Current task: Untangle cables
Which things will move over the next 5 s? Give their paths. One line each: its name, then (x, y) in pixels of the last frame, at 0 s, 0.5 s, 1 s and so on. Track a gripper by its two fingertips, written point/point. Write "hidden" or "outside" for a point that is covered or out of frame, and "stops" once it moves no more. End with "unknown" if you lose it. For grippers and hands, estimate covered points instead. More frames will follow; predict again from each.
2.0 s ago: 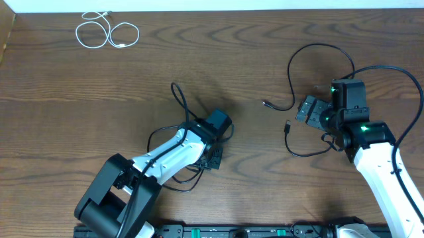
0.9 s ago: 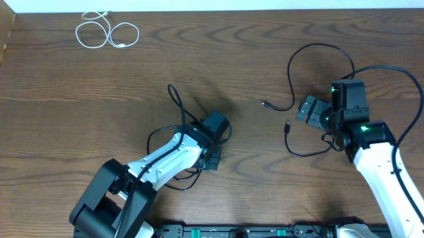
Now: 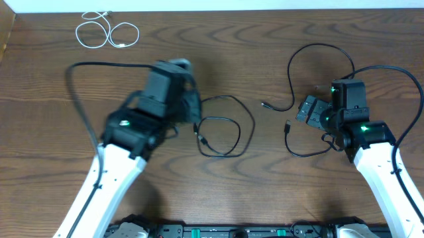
coiled black cable: (224, 129) (224, 129) (225, 130) (225, 130) (225, 130) (217, 129) (210, 129) (208, 130) (208, 130) (208, 130) (202, 127)
robot's left gripper: (195, 98)/(197, 98) (154, 87)/(175, 83) (220, 126)/(244, 133) (232, 126)/(251, 134) (231, 130)/(245, 135) (233, 132)/(234, 133) (181, 105)/(183, 105) (214, 120)/(233, 123) (231, 134)/(249, 140) (233, 132)/(242, 135) (235, 132)/(236, 133)

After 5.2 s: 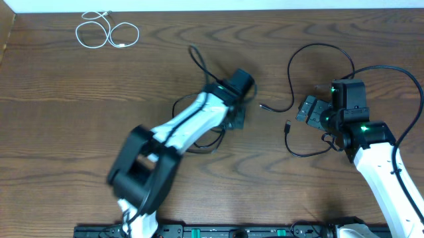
coiled black cable: (200, 126) (203, 121) (205, 122) (205, 122) (205, 122) (205, 121) (205, 116) (201, 108) (195, 97) stops
robot's left gripper: (229, 121)/(230, 121) (188, 78)/(190, 78) (179, 101)/(200, 99) (176, 123)/(196, 120) (179, 136)/(198, 132) (187, 136)/(195, 135) (192, 134)/(193, 134) outside outside (154, 55)/(176, 49) (179, 98)/(198, 95)

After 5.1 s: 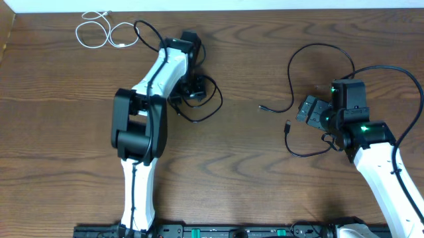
coiled black cable: (193, 95) (193, 95) (190, 95) (188, 95) (188, 95) (189, 97) (189, 99) (137, 91) (84, 84) (50, 87) (42, 101)
robot's left gripper: (182, 102)/(199, 99) (190, 101)/(191, 100) (175, 88)/(176, 88) (130, 79)/(145, 73) (160, 110)/(170, 105) (164, 114)/(174, 110) (169, 111)/(170, 110) (132, 98)/(133, 98) (42, 57)/(43, 56) outside/(8, 73) (34, 87)/(43, 81)

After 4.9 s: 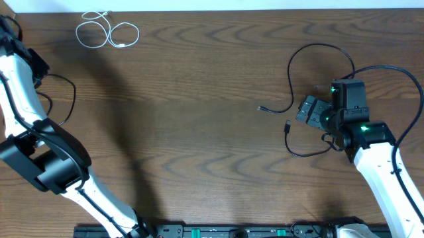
coiled black cable: (43, 101) (40, 102) (35, 102) (30, 102) stops
robot's left gripper: (26, 82)/(36, 75) (73, 100)/(74, 99) (83, 106)/(83, 106) (67, 109)/(68, 108) (35, 127)/(35, 127) (57, 76)/(72, 57) (158, 69)/(177, 57) (158, 88)/(183, 80) (138, 122)/(170, 117) (141, 159)/(171, 152) (146, 148)/(180, 139)
robot's right gripper: (302, 105)/(334, 116) (302, 105)/(334, 116) (302, 105)/(334, 116) (302, 105)/(334, 116) (302, 105)/(334, 116) (302, 105)/(334, 116) (302, 105)/(334, 116) (297, 106)/(327, 117) (262, 123)/(286, 132) (256, 140)/(283, 144) (282, 90)/(316, 94)

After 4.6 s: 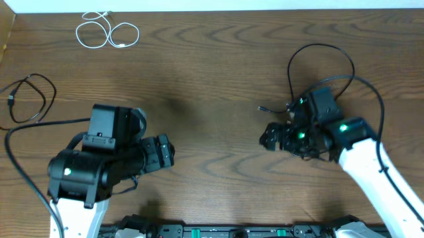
robot's left gripper: (143, 155)/(174, 148) (147, 148)/(181, 139) stops
robot's right gripper: (263, 139)/(293, 144) (281, 83)/(314, 86) (291, 73)/(321, 80) (308, 27)/(335, 41) (303, 36)/(319, 49) (306, 32)/(320, 45) (309, 37)/(319, 46) (309, 38)/(309, 38) outside (288, 63)/(299, 64) (295, 85)/(305, 86)

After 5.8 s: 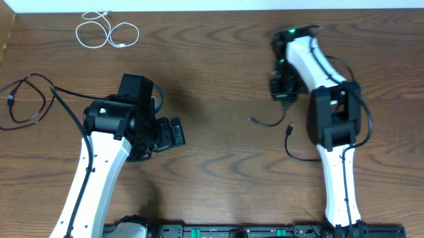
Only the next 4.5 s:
long loose black cable: (309, 107) (282, 113) (256, 120) (250, 121) (242, 119) (199, 111) (154, 115) (160, 118) stops
robot's right gripper: (284, 108)/(284, 108) (213, 131)/(213, 131) (220, 88)/(241, 82) (270, 93)/(293, 91) (260, 100)/(260, 100) (185, 77)/(185, 77) (121, 91)/(127, 91) (183, 85)/(207, 91) (290, 49)/(323, 58) (342, 56)/(374, 71)

